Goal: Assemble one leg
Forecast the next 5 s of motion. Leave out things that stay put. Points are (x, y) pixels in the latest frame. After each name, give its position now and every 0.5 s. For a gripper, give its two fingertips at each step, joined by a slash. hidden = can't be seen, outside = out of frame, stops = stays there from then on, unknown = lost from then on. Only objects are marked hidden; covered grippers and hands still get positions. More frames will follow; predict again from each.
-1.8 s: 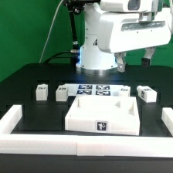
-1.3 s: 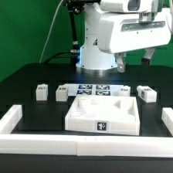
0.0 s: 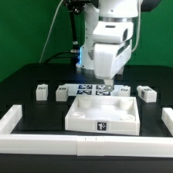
white square tabletop: (104, 114) (104, 114) (104, 114) (104, 114) (103, 114) (107, 115) (119, 118) (128, 122) (131, 125) stops
gripper: (110, 90)/(117, 82) (106, 92)/(111, 84) (103, 104)/(103, 96) (98, 107)/(100, 98) (98, 103)/(99, 102) (98, 103)/(99, 102) (106, 106)/(106, 105) (117, 111)/(117, 110) (119, 112)/(119, 112) (120, 117)/(118, 108) (115, 110)/(116, 101)

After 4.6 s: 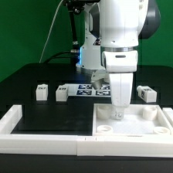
white table leg: (147, 94) (147, 94) (147, 94) (147, 94) (147, 94) (147, 94) (147, 94) (147, 94) (147, 94) (147, 92) (147, 86)
gripper: (120, 117)/(118, 108) (114, 105)/(117, 96) (122, 86)/(130, 80) (120, 87)/(135, 83) (131, 89)/(152, 86) (132, 87)/(153, 84) (138, 86)/(158, 84) (137, 91)/(156, 90) (136, 94)/(156, 92) (142, 93)/(150, 92) (142, 92)/(150, 91)

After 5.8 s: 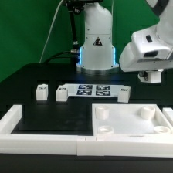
white table leg: (150, 76) (151, 74) (149, 74) (145, 76) (146, 83) (148, 93) (160, 100) (166, 107) (165, 110) (165, 112) (165, 113)
gripper: (144, 75)/(154, 75) (142, 72)/(152, 72) (141, 70)/(153, 69) (140, 73)/(151, 72) (136, 84)/(149, 83) (141, 96)/(155, 95) (149, 100)/(163, 99) (158, 107)/(171, 106) (156, 109)/(170, 107) (156, 112)/(170, 110) (148, 113)/outside

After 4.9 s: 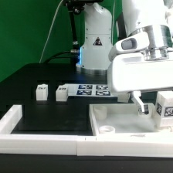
white square tabletop: (130, 125) (130, 125) (130, 125) (130, 125) (130, 125) (130, 125) (130, 125) (131, 125) (133, 124) (134, 124) (135, 124)
gripper: (149, 113)/outside (149, 105)/outside (151, 105)/outside (151, 106)/outside (150, 106)/outside (147, 103)/outside (147, 107)/outside (156, 107)/outside (160, 106)/outside (159, 105)/outside (160, 103)/(171, 108)

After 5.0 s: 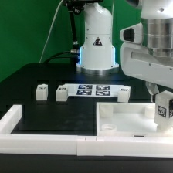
gripper: (160, 103)/(171, 108) (158, 102)/outside (150, 106)/outside (152, 109)/outside (161, 107)/outside (159, 106)/outside (160, 105)/(171, 109) (157, 103)/outside (151, 106)/outside (151, 111)/outside (160, 109)/outside

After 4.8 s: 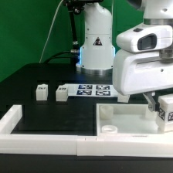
gripper: (157, 110)/outside (160, 109)/outside (159, 107)/outside (163, 106)/(171, 112) (159, 104)/outside (153, 109)/outside (153, 111)/outside (162, 110)/outside (158, 108)/outside (159, 106)/(168, 112) (159, 105)/(171, 113)

